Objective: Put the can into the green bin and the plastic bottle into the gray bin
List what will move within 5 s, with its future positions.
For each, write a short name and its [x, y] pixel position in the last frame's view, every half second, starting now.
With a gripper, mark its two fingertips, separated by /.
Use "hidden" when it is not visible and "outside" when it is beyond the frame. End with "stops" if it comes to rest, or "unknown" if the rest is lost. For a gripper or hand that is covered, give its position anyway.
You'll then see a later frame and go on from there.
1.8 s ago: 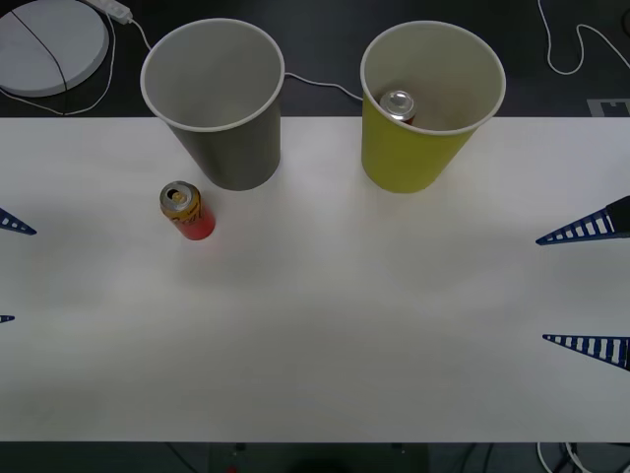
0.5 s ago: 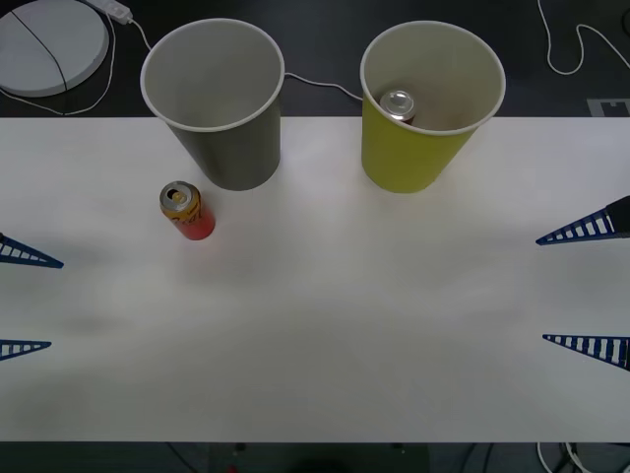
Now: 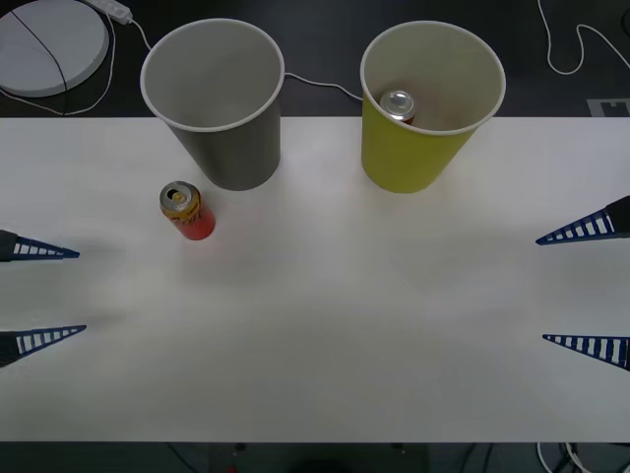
red and gold Coca-Cola can: [187, 210] [187, 210] [187, 210] [187, 210] [187, 210] [187, 210] [188, 211] [190, 212] [191, 213] [177, 221] [163, 230]
left gripper: [80, 254]/[87, 326] [90, 245]/[119, 301] [103, 238]/[140, 285] [117, 231]/[160, 270] [130, 217]/[176, 253] [148, 208]/[193, 244] [161, 204]/[203, 235] [172, 201]/[213, 227] [184, 197]/[223, 218] [175, 205]/[207, 226] [166, 213]/[191, 235]

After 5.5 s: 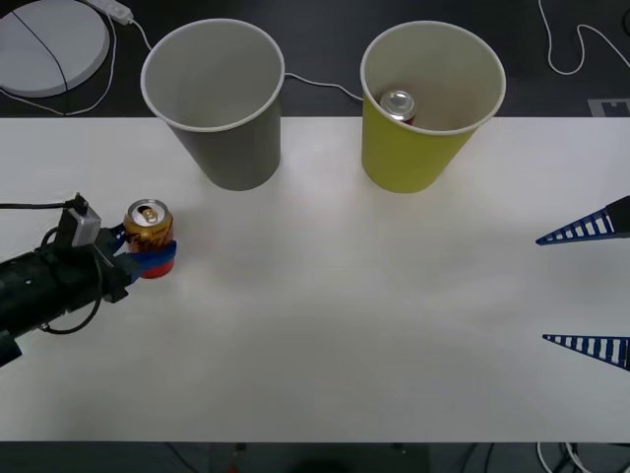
red and gold Coca-Cola can: [150, 237] [114, 239] [78, 217] [70, 174] [131, 116] [223, 72] [314, 33] [388, 9] [444, 5] [461, 6] [446, 62]
left gripper: [157, 221]/[176, 242] [128, 221]/[141, 251] [95, 199]/[106, 235] [90, 158]/[100, 197] [154, 105]/[161, 145] [238, 61]/[250, 99] [324, 21]/[340, 57] [403, 0]/[420, 29] [462, 0]/[481, 23] [476, 0]/[500, 21] [472, 0]/[512, 24]

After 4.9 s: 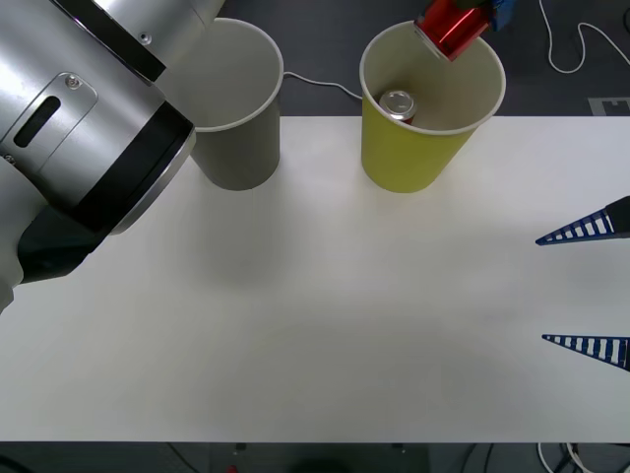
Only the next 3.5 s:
red and gold Coca-Cola can: [464, 10] [420, 140] stops
left gripper: [470, 0]/[506, 22] [448, 0]/[492, 32] [357, 1]/[398, 48] [261, 22]/[298, 93] [193, 80]/[216, 158] [131, 131]/[139, 217] [85, 177]/[80, 268] [72, 202]/[61, 295]

